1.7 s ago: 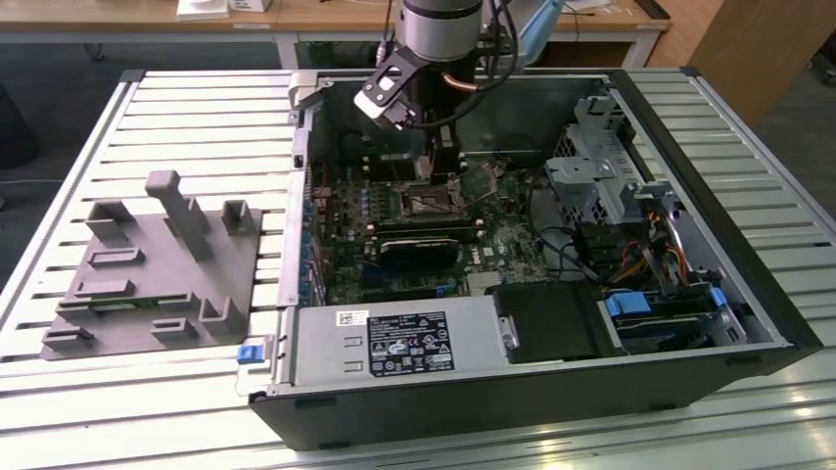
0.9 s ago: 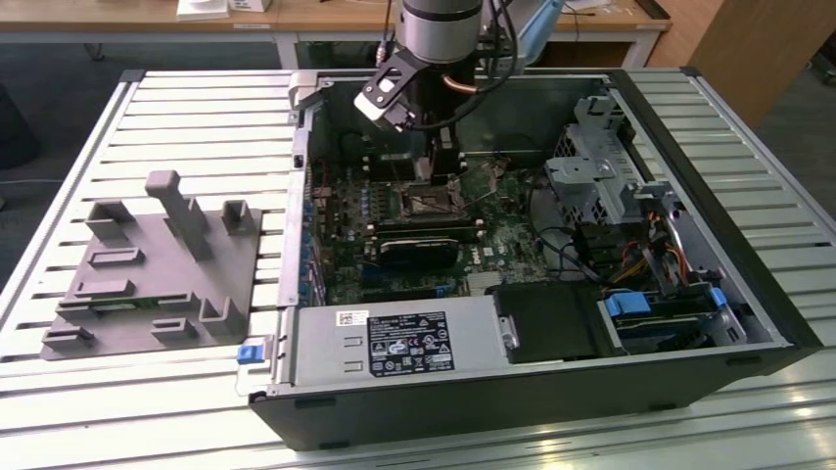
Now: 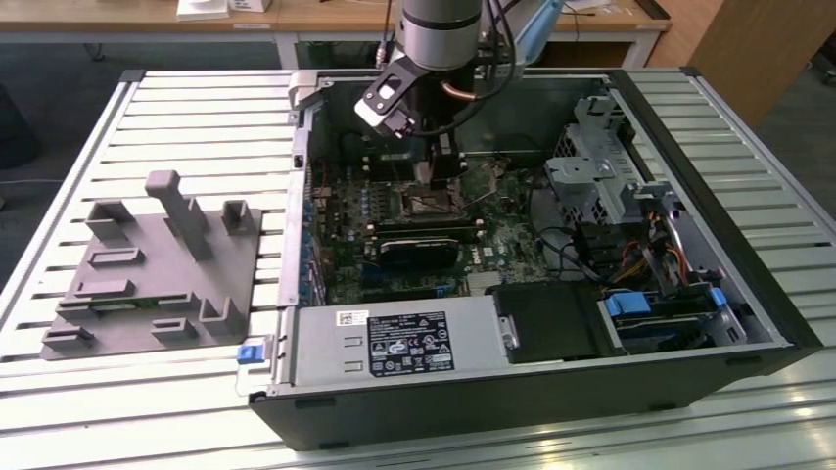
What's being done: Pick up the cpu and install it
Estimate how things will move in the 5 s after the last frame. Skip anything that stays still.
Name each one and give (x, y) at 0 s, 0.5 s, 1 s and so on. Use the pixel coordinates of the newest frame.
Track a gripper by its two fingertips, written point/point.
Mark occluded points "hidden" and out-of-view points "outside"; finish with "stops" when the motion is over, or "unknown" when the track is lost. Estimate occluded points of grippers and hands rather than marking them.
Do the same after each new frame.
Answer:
silver square CPU: (434, 172) (434, 175) (434, 178) (434, 182) (433, 184) (432, 186) (431, 188) stops
gripper: (438, 194)/(433, 170) (437, 197)/(433, 173) (437, 200)/(433, 176) (437, 202)/(433, 179) (437, 205)/(432, 181) (436, 207)/(431, 184) (435, 209)/(430, 185) stops

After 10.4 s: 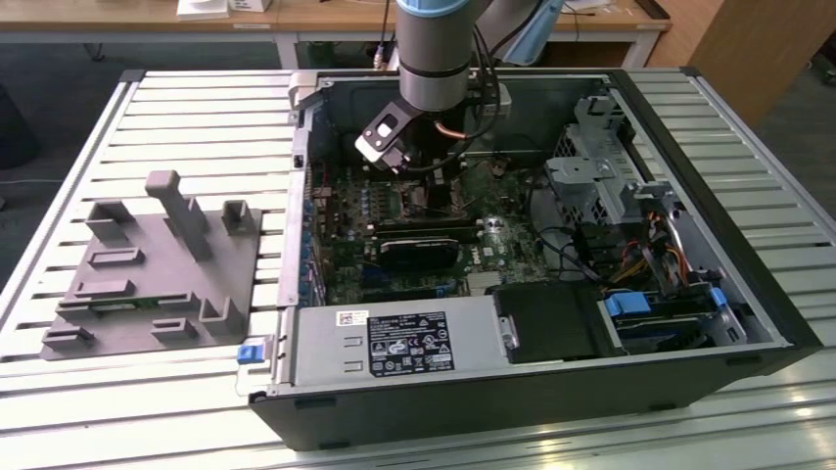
gripper: (433, 218)/(428, 191) (433, 217)/(428, 191) (433, 215)/(429, 188) (433, 208)/(429, 188) (433, 203)/(430, 189) (432, 195)/(432, 194) (432, 193)/(432, 192) (432, 192)/(432, 191) stops

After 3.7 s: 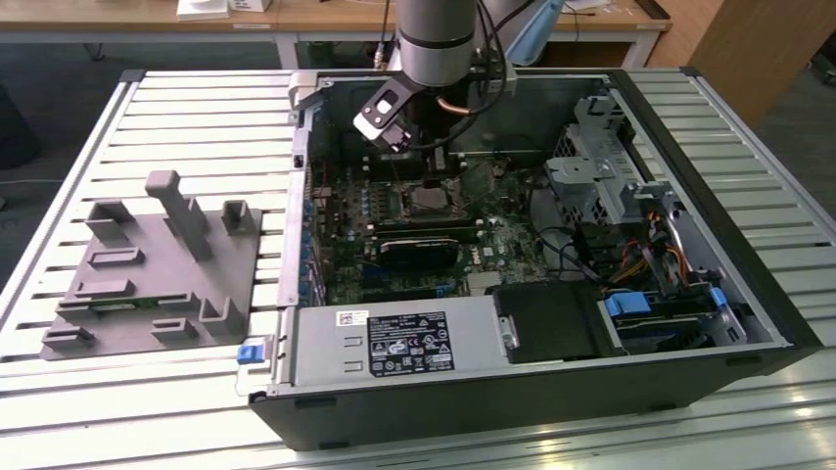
gripper: (432, 191)/(432, 191) (432, 190)/(432, 190) (432, 188)/(432, 188) (433, 184)/(433, 184) (433, 179)/(433, 178) (434, 169)/(434, 169) (435, 171)/(435, 170) (438, 174)/(438, 174) (450, 174)/(450, 174) (459, 174)/(459, 173) (466, 173)/(465, 173)

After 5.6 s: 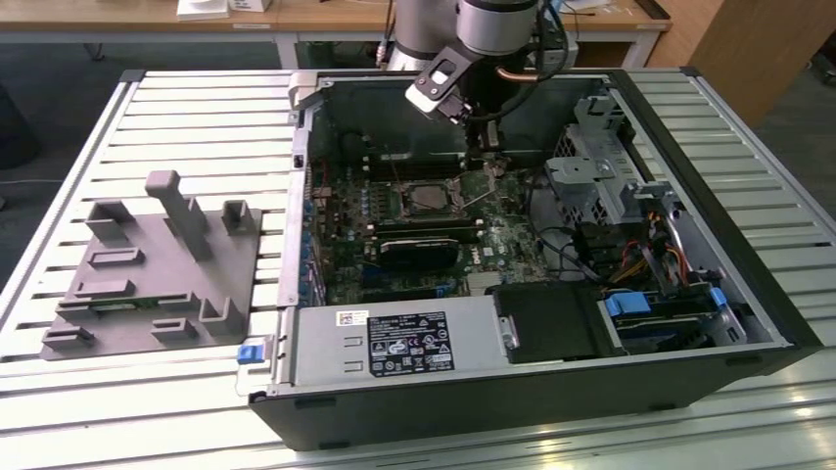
gripper: (474, 174)/(474, 174) (479, 174)/(479, 174) (482, 175)/(482, 174) (487, 175)/(487, 174) (490, 175)/(490, 175) (493, 175)/(493, 175) (496, 175)/(496, 174) (499, 174)/(499, 174) stops

